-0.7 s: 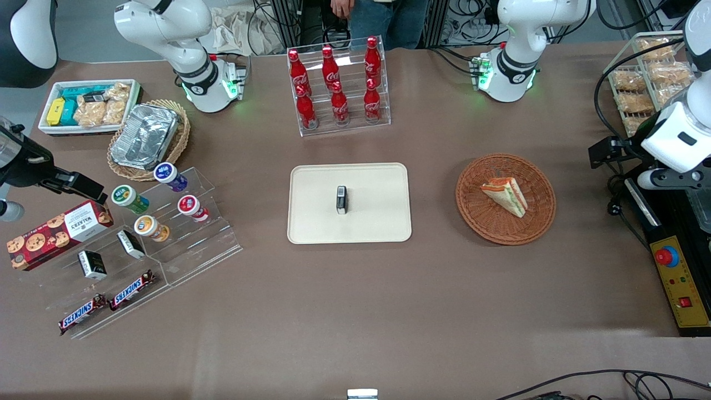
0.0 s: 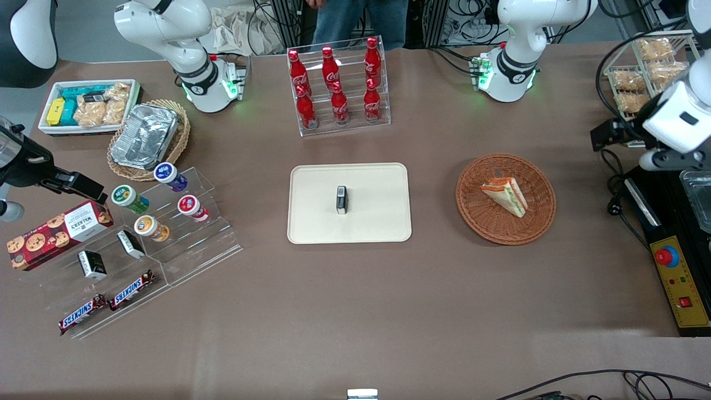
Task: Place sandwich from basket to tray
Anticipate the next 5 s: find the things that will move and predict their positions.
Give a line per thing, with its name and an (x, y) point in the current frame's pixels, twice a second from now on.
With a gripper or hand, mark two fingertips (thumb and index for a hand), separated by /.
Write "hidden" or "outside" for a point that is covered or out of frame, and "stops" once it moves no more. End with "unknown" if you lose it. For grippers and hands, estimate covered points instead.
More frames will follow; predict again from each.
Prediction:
wrapped triangular sandwich: (507, 196) (507, 196) (507, 196) (507, 196) (507, 196) (507, 196) (509, 196) (523, 187) (526, 172) (496, 172) (453, 185)
human hand on the left: (323, 3)/(318, 9) (287, 13)/(284, 20) (265, 20)/(263, 28) (318, 17)/(315, 26) (351, 16)/(347, 26) (358, 17)/(353, 26) (349, 13)/(345, 22) (337, 14)/(332, 23) (294, 17)/(291, 26) (280, 20)/(277, 29) (303, 23)/(300, 32)
human hand on the right: outside outside (389, 9)/(401, 19) outside (434, 8)/(438, 14) (434, 2)/(439, 6) (428, 9)/(431, 17) (421, 10)/(425, 17) (378, 10)/(382, 17) outside outside
gripper: (595, 148)/(642, 146) (559, 147)/(597, 142) (540, 162)/(568, 145) (518, 184)/(538, 163) (509, 198)/(526, 177) (500, 202)/(516, 182) (499, 198)/(505, 191) (520, 187)/(523, 183) (530, 161)/(535, 157) (493, 151)/(499, 149) (428, 160)/(434, 159)

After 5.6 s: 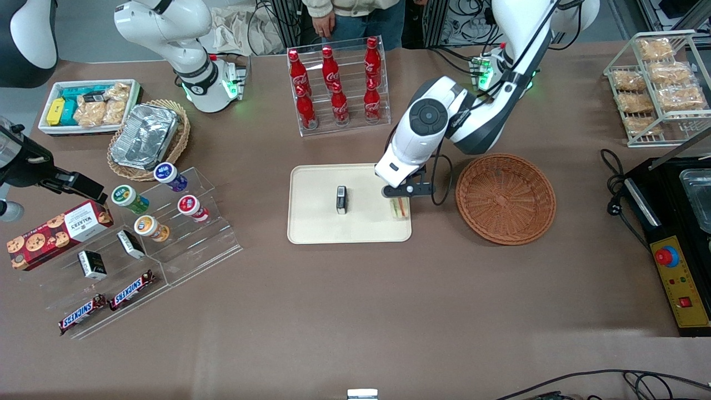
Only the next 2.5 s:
human hand on the left: (333, 27)/(329, 36) (325, 30)/(321, 40) (279, 24)/(276, 33) (253, 16)/(252, 25) (273, 17)/(271, 25) (325, 13)/(321, 21)
gripper: (392, 180)/(397, 179) (384, 190)/(389, 190) (381, 194)/(398, 194) (433, 191)/(466, 184) (507, 175)/(545, 163) (567, 171)/(614, 166)

